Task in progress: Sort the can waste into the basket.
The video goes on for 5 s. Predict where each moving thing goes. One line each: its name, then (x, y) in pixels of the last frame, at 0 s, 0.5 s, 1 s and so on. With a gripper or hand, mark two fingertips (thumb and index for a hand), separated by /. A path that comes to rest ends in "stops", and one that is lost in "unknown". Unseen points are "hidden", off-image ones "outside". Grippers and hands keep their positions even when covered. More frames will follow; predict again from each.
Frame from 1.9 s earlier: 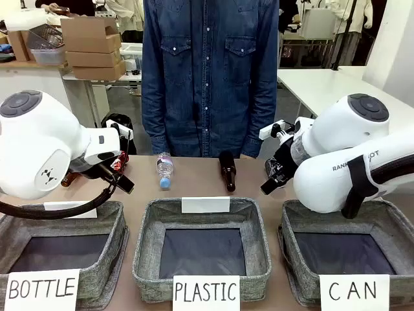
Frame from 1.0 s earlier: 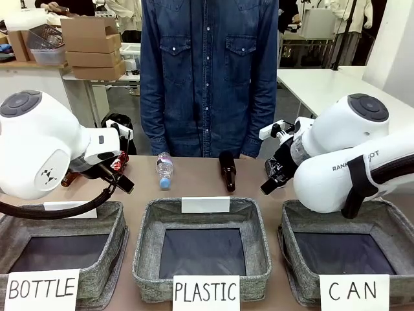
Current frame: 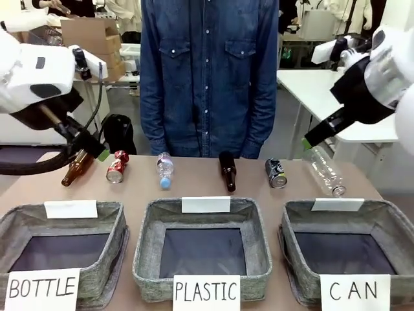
amber glass bottle: (79, 165) (79, 165) (79, 165) (79, 165) (79, 165) (79, 165) (103, 148) (187, 75) (186, 75) (102, 176) (67, 239)
hand on the left: outside outside outside outside (168, 137)/(165, 146) (90, 167)/(67, 167) (116, 146)/(91, 152) (182, 71)/(190, 80) (180, 69)/(189, 79) (112, 162)/(91, 183) (79, 225)/(64, 247)
robot's left gripper: (103, 156)/(78, 134) (79, 150)/(71, 147) (18, 114)/(30, 143) (22, 115)/(33, 146) (15, 112)/(27, 144) (16, 113)/(28, 145) (16, 113)/(28, 145) (16, 113)/(28, 145) (16, 113)/(28, 145) (10, 109)/(26, 143) outside
robot's right gripper: (334, 127)/(305, 143) (333, 148)/(317, 144) (380, 124)/(393, 85) (387, 120)/(400, 78) (388, 121)/(403, 79) (349, 141)/(343, 109) (313, 166)/(292, 153) (313, 164)/(291, 151) (293, 174)/(270, 169) (286, 175)/(263, 172) (286, 176)/(263, 174)

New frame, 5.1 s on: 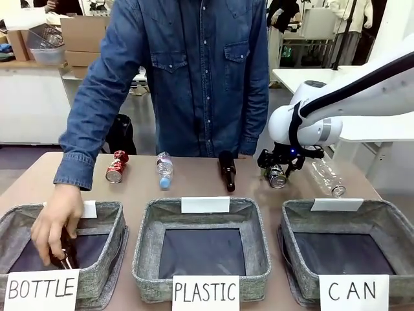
amber glass bottle: (63, 249) (50, 251) stops
black Pepsi can: (276, 173) (276, 173) (278, 173) (290, 153) (347, 179) (365, 226) (363, 225) (343, 235) (324, 245) stops
large clear plastic bottle: (324, 171) (324, 171) (324, 171) (324, 171) (324, 171) (324, 171) (324, 171) (325, 171) (327, 172) (276, 148) (224, 79)
hand on the left: (74, 236)/(61, 258) (123, 166)/(106, 172) (163, 150)/(159, 155) outside outside outside outside outside outside outside outside
hand on the right: outside outside outside outside outside outside outside outside (307, 170)/(339, 167) (263, 136)/(295, 148) (227, 80)/(226, 96)
robot's left gripper: outside outside outside (40, 161)/(50, 192) (54, 168)/(62, 197) (51, 167)/(59, 196) stops
robot's right gripper: (286, 176)/(263, 174) (283, 176)/(266, 175) (280, 176)/(270, 175) (291, 158)/(281, 156) (344, 187)/(336, 187) (358, 232)/(355, 236) (359, 224)/(354, 231) (359, 217)/(352, 226) (347, 211)/(340, 211) (328, 156)/(334, 125) (324, 164)/(327, 135)

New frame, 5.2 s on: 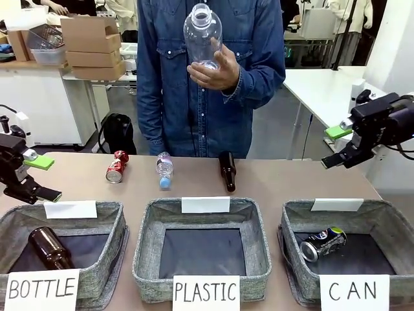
crushed red can: (117, 167) (117, 167) (117, 167) (117, 167) (117, 167) (117, 167) (117, 167) (115, 167) (111, 165) (97, 162) (63, 182)
small plastic bottle with blue cap: (165, 170) (165, 170) (165, 170) (165, 170) (165, 170) (165, 170) (165, 170) (165, 170) (165, 170) (167, 159) (178, 105)
large clear plastic bottle: (203, 39) (197, 127) (191, 214) (200, 248) (207, 246) stops
hand on the left: outside outside outside outside outside outside outside outside outside (176, 129)/(178, 137) (177, 86)/(184, 96)
hand on the right: (215, 52)/(193, 65) (205, 129)/(200, 145) (194, 206)/(208, 224) (208, 197)/(223, 209) (230, 164)/(238, 170) outside outside outside outside outside outside
robot's left gripper: (51, 167)/(60, 196) (51, 167)/(60, 196) (53, 166)/(60, 194) (91, 159)/(69, 174) (120, 157)/(97, 169) (125, 155)/(102, 163) (124, 168)/(109, 171) (124, 170)/(110, 172) (122, 170)/(111, 172) (102, 158)/(90, 159) (53, 195)/(46, 189)

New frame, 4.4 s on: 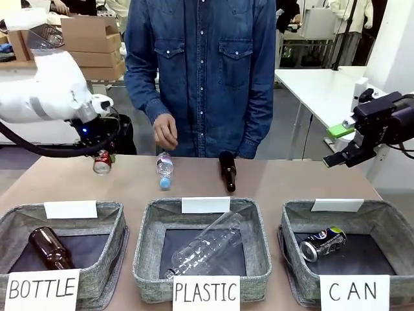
crushed red can: (103, 158) (70, 178) (37, 199) hidden hidden hidden hidden (6, 200) (66, 192) (213, 190) (330, 190)
small plastic bottle with blue cap: (165, 170) (176, 116) (186, 61) (188, 74) (183, 132) (176, 193) (166, 244) (169, 249) stops
hand on the left: (176, 137)/(177, 145) (176, 94)/(183, 104) (177, 51)/(188, 64) (178, 64)/(185, 84) (180, 114)/(177, 144) (181, 171)/(167, 205) (187, 197)/(170, 214) (183, 159)/(177, 167) (169, 155)/(163, 159) outside outside
robot's left gripper: (111, 160)/(99, 162) (64, 178)/(53, 175) (5, 240)/(15, 225) (16, 229)/(20, 217) (57, 202)/(63, 188) outside outside outside (67, 200)/(71, 184) (255, 182)/(254, 168) (331, 205)/(330, 193)
robot's right gripper: (327, 163)/(330, 134) (327, 163)/(330, 134) (327, 163)/(330, 134) (327, 163)/(330, 134) (327, 163)/(330, 134) (327, 163)/(330, 134) (327, 163)/(330, 134) (327, 163)/(330, 134) (327, 163)/(330, 134) outside outside

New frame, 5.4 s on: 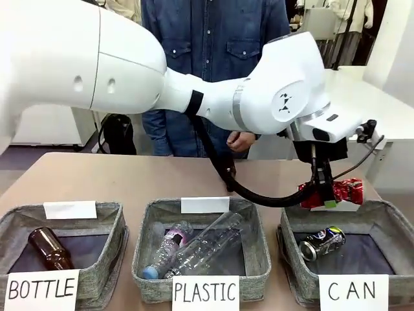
crushed red can: (331, 194) (312, 235) (318, 251) stops
dark brown glass bottle: (228, 170) (227, 170) hidden hidden hidden hidden (95, 179) (81, 225) (75, 244) stops
black Pepsi can: (323, 244) (340, 253) (345, 255) stops
hand on the left: outside outside outside (186, 94)/(191, 109) (159, 118)/(152, 135) (131, 142)/(113, 160) (113, 165)/(90, 182) (108, 187)/(89, 198) (141, 165)/(133, 173) outside outside
hand on the right: (228, 143)/(232, 147) (218, 167)/(233, 169) outside (214, 77)/(205, 86) outside outside outside outside outside outside outside
robot's left gripper: (334, 208)/(332, 188) (337, 208)/(336, 188) (327, 206)/(326, 182) (274, 192)/(276, 163) (127, 192)/(124, 165) (12, 186)/(22, 179) outside/(2, 171) outside outside (44, 149)/(39, 157) (27, 146)/(21, 152)
robot's right gripper: outside outside outside outside (397, 169)/(396, 151) (320, 152)/(318, 129) (332, 155)/(330, 133) stops

